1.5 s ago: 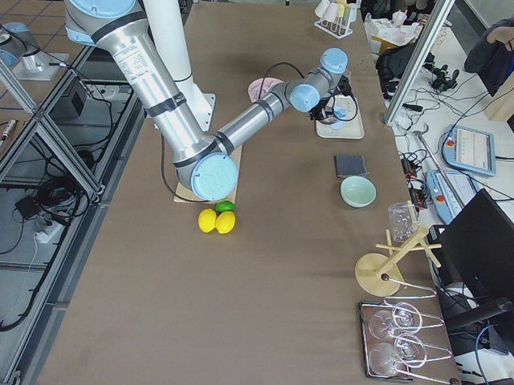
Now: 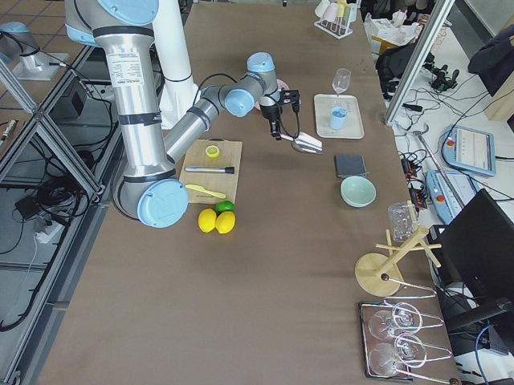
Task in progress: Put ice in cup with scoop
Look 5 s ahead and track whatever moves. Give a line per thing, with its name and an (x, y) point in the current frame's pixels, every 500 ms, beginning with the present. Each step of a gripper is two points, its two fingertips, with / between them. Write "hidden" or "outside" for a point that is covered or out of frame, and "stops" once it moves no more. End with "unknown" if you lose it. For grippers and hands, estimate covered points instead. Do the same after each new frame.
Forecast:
metal scoop: (304, 142) (299, 149) (294, 156) (291, 158) (288, 160) (285, 160) (283, 161) stops
robot's right gripper: (279, 136)/(279, 139) (271, 148)/(271, 151) (268, 153)/(268, 157) (268, 156)/(268, 160) (264, 157)/(264, 161) (260, 158)/(260, 162) (258, 158)/(258, 161) (256, 150)/(255, 163) (257, 146)/(256, 163) (263, 151)/(262, 168) (261, 173)/(261, 192)

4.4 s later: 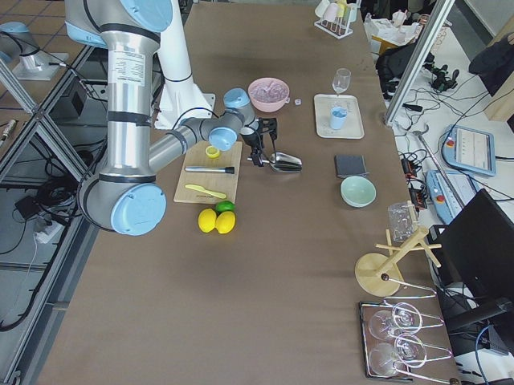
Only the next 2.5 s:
robot's right gripper: (262, 149)/(261, 166) (261, 165)/(261, 184) (262, 203)/(264, 224) (256, 242)/(258, 270) (255, 250)/(256, 279) (255, 251)/(256, 280)

